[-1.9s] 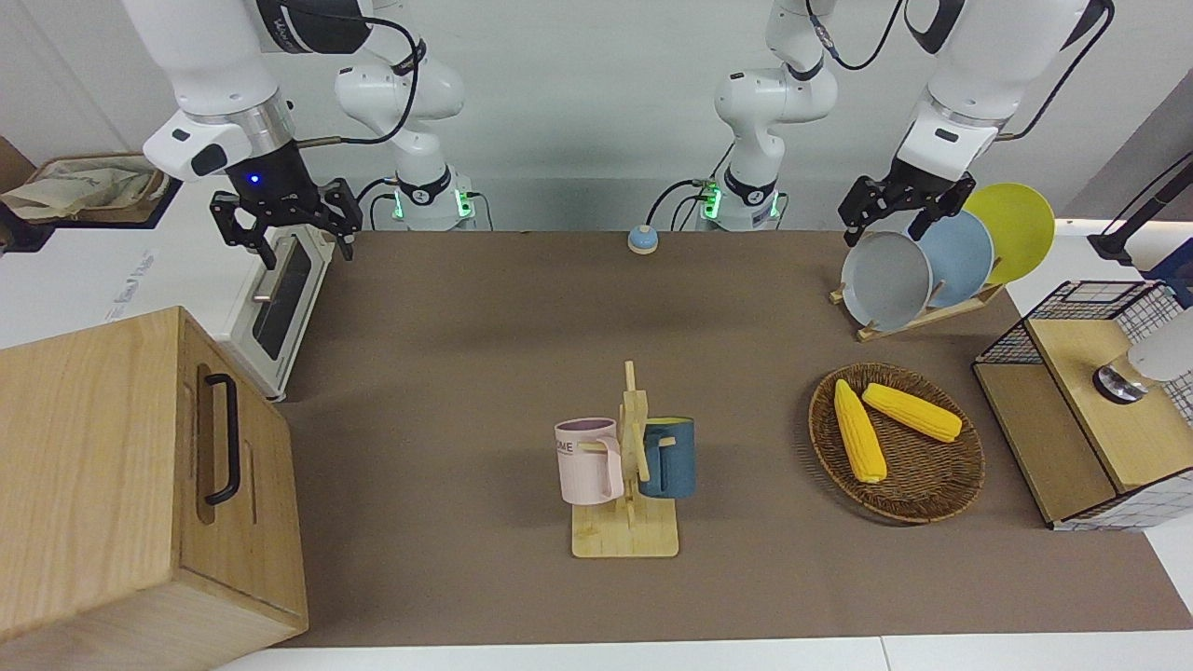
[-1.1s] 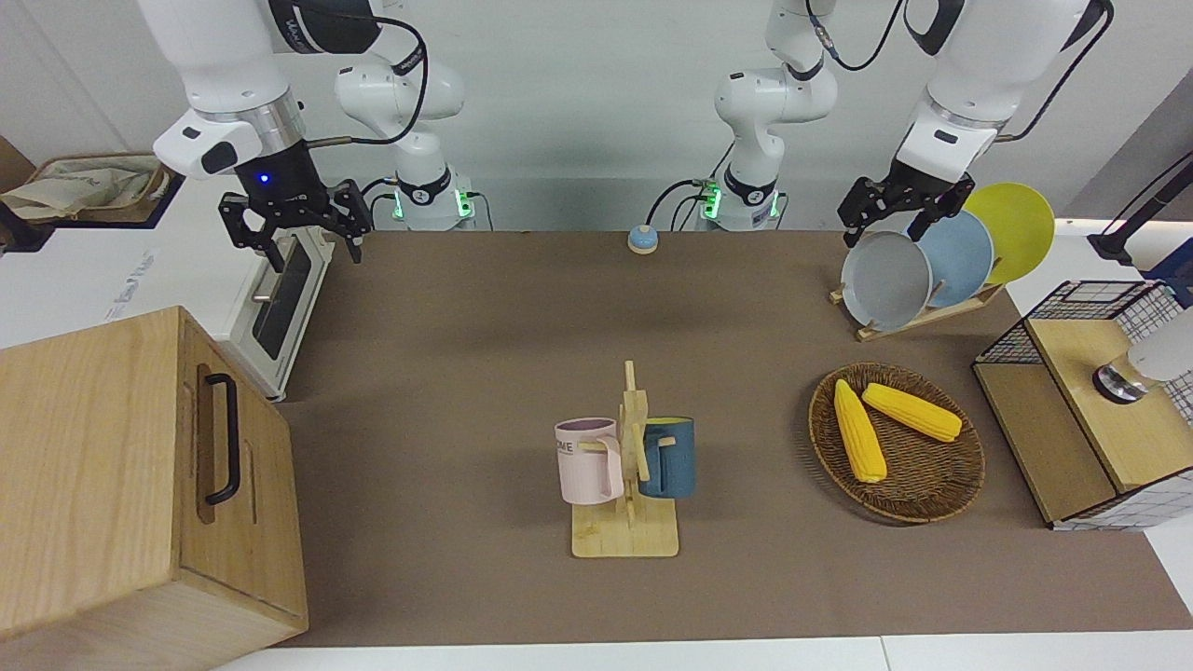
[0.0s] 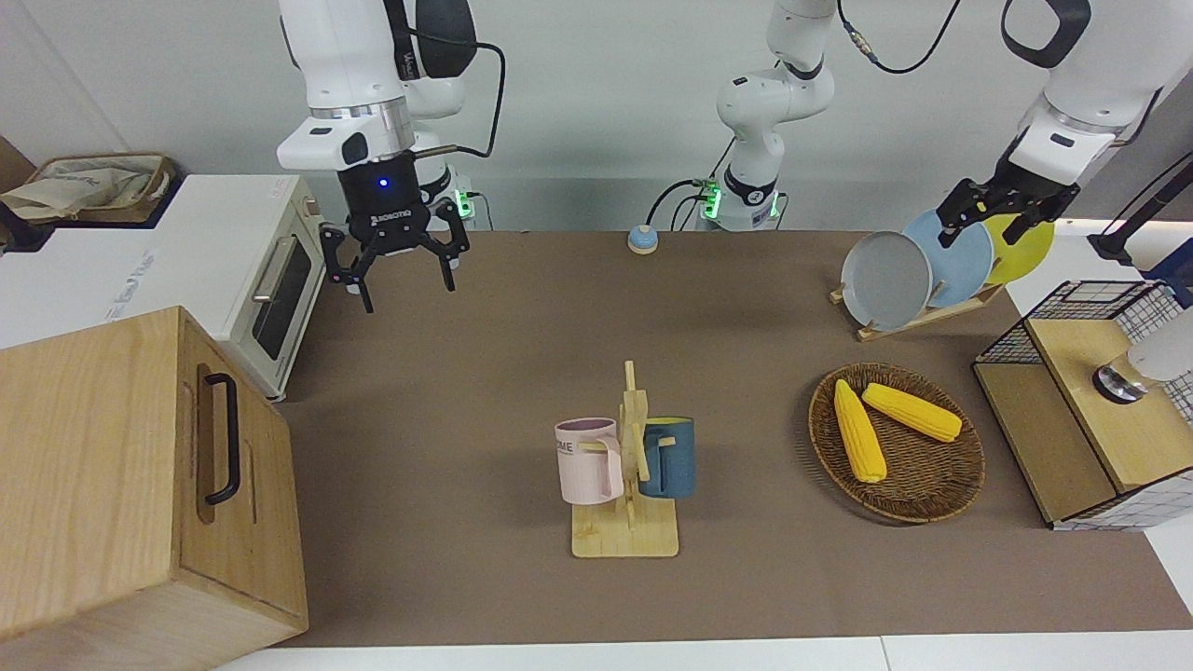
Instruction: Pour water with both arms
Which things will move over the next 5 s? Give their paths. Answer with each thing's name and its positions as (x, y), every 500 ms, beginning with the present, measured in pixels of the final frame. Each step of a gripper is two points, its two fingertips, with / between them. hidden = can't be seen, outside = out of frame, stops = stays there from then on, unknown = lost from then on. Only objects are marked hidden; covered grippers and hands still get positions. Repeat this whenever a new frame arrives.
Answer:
left gripper: (369, 311)/(451, 289) (410, 340)/(483, 314) (452, 369)/(515, 338) (489, 394)/(544, 361) (512, 410)/(560, 375) (534, 425)/(576, 389) (550, 437)/(584, 401) (555, 442)/(582, 412) (560, 448)/(578, 424) (562, 447)/(568, 438) (559, 447)/(565, 440)
right gripper: (943, 244)/(1008, 242) (992, 241)/(1054, 245) (1042, 238)/(1100, 248) (1085, 241)/(1139, 254) (1107, 271)/(1147, 273) (1128, 301)/(1155, 292) (1141, 325)/(1160, 309) (1140, 341)/(1162, 323) (1139, 355)/(1163, 336) stops

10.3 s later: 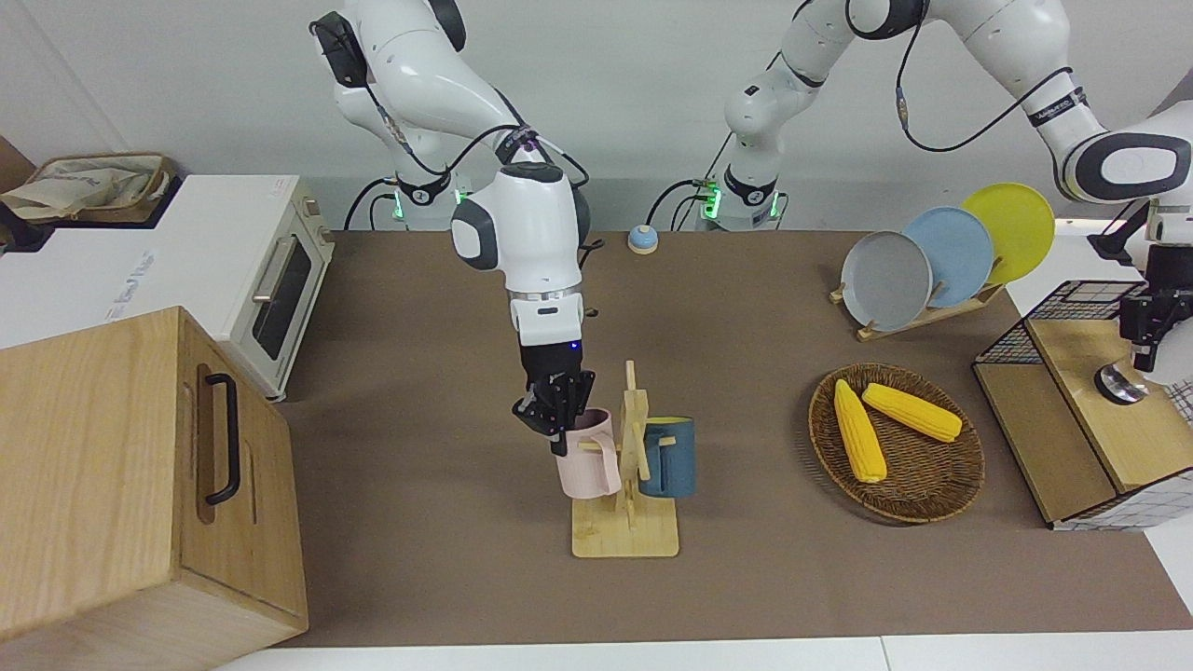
pink mug: (587, 453) (584, 453) (582, 453) (579, 453) (577, 453) (565, 455) (546, 450) (509, 441) (460, 434) (464, 397) (506, 357)
white bottle with silver cap: (1174, 352) (1176, 352) (1177, 352) (1180, 350) (1185, 344) (1190, 335) (1189, 316) (1179, 291) (1151, 268) (1108, 258) (1057, 252)
left gripper: (559, 455)/(565, 445) (557, 455)/(563, 445) (555, 455)/(561, 445) (553, 455)/(558, 445) (549, 455)/(555, 445) (539, 457)/(545, 447) (519, 452)/(525, 443) (480, 443)/(486, 435) (431, 437)/(436, 429) (432, 400)/(439, 392) (473, 358)/(480, 351)
right gripper: (1141, 369)/(1159, 349) (1143, 369)/(1162, 349) (1145, 369)/(1164, 349) (1149, 367)/(1168, 346) (1158, 359)/(1177, 340) (1166, 348)/(1185, 330) (1165, 329)/(1185, 313) (1153, 304)/(1175, 290) (1121, 283)/(1148, 269) (1070, 277)/(1104, 261) (1017, 273)/(1055, 257)

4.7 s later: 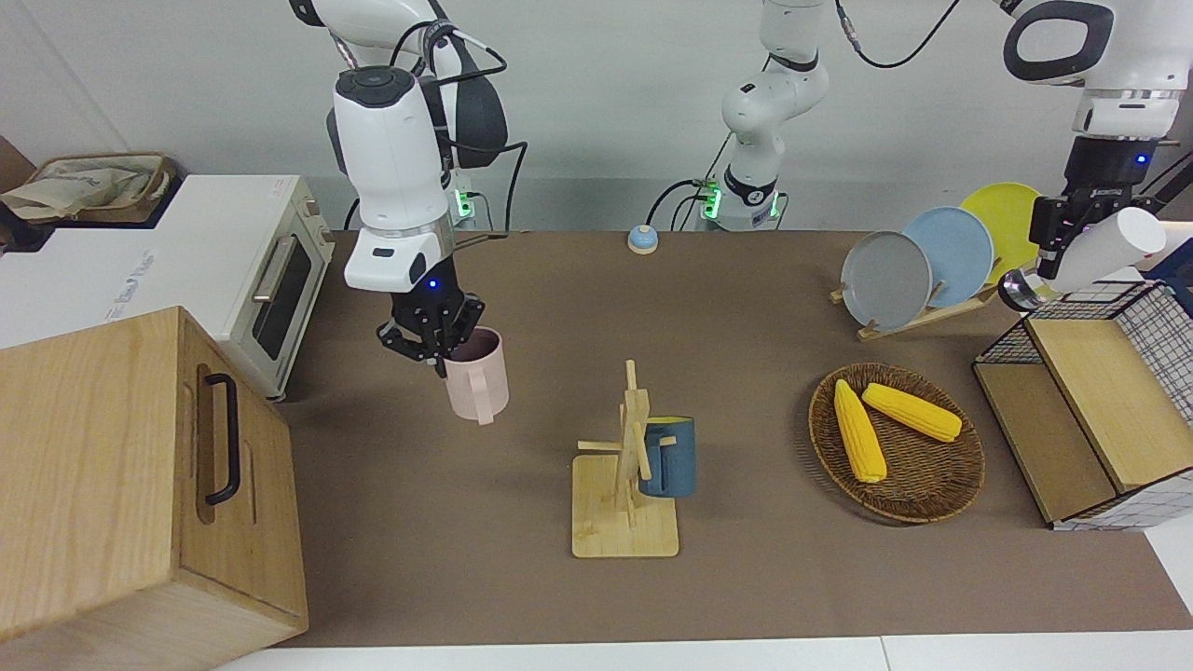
pink mug: (475, 375) (533, 341) (595, 311) (647, 294) (701, 299) (724, 316) (725, 327) (725, 338) stops
white bottle with silver cap: (1087, 255) (1030, 249) (966, 240) (920, 244) (886, 244) (870, 244) (856, 249) (854, 250) stops
left gripper: (442, 376)/(449, 369) (500, 343)/(507, 335) (561, 311)/(569, 306) (614, 292)/(621, 287) (671, 299)/(678, 295) (696, 314)/(703, 310) (699, 326)/(706, 323) (695, 335)/(713, 329) (686, 338)/(724, 330) (671, 328)/(728, 321) (634, 319)/(693, 311)
right gripper: (1046, 276)/(1083, 259) (991, 270)/(1031, 255) (930, 259)/(971, 246) (885, 261)/(926, 250) (854, 259)/(897, 251) (838, 259)/(881, 252) (826, 262)/(868, 255) stops

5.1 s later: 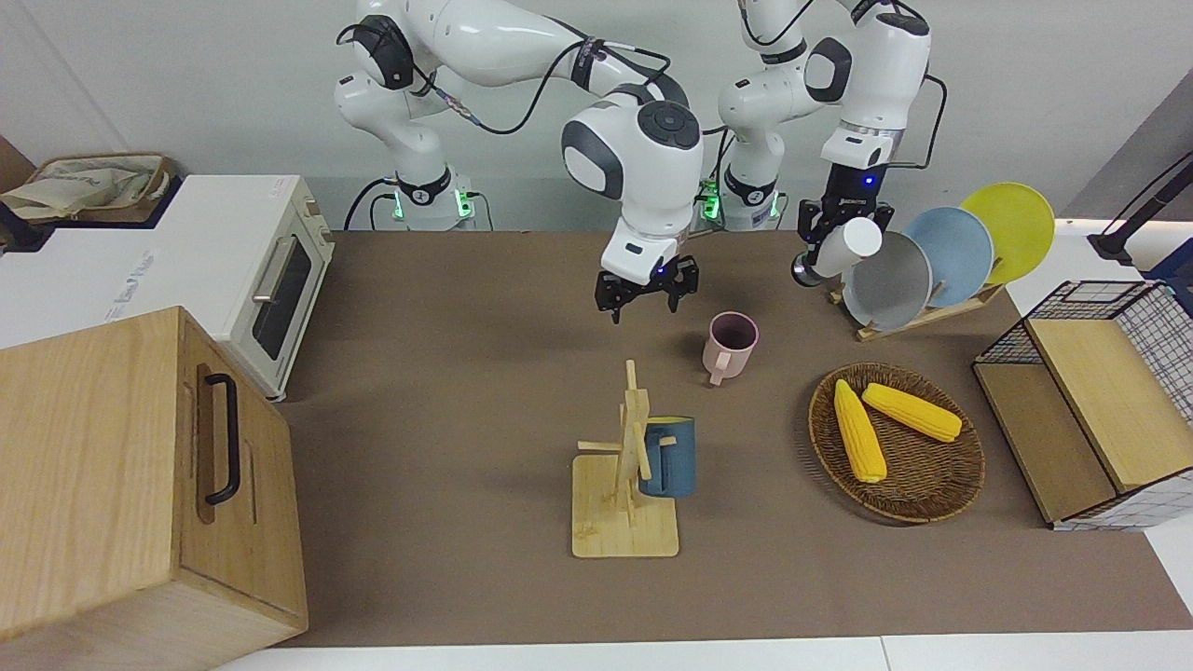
white bottle with silver cap: (841, 250) (816, 249) (791, 248) (761, 250) (744, 256) (747, 266) (744, 273) (745, 279) (744, 285) (744, 294) (744, 296)
left gripper: (615, 322)/(675, 311) (501, 336)/(564, 321) (387, 346)/(455, 334) (303, 321)/(378, 313) (264, 279)/(343, 273) (273, 272)/(351, 267) stops
right gripper: (811, 263)/(854, 255) (788, 261)/(830, 257) (766, 257)/(807, 256) (738, 255)/(779, 256) (722, 258)/(763, 260) (723, 268)/(766, 268) (720, 275)/(764, 273) (721, 279)/(764, 277) (721, 283)/(764, 281) stops

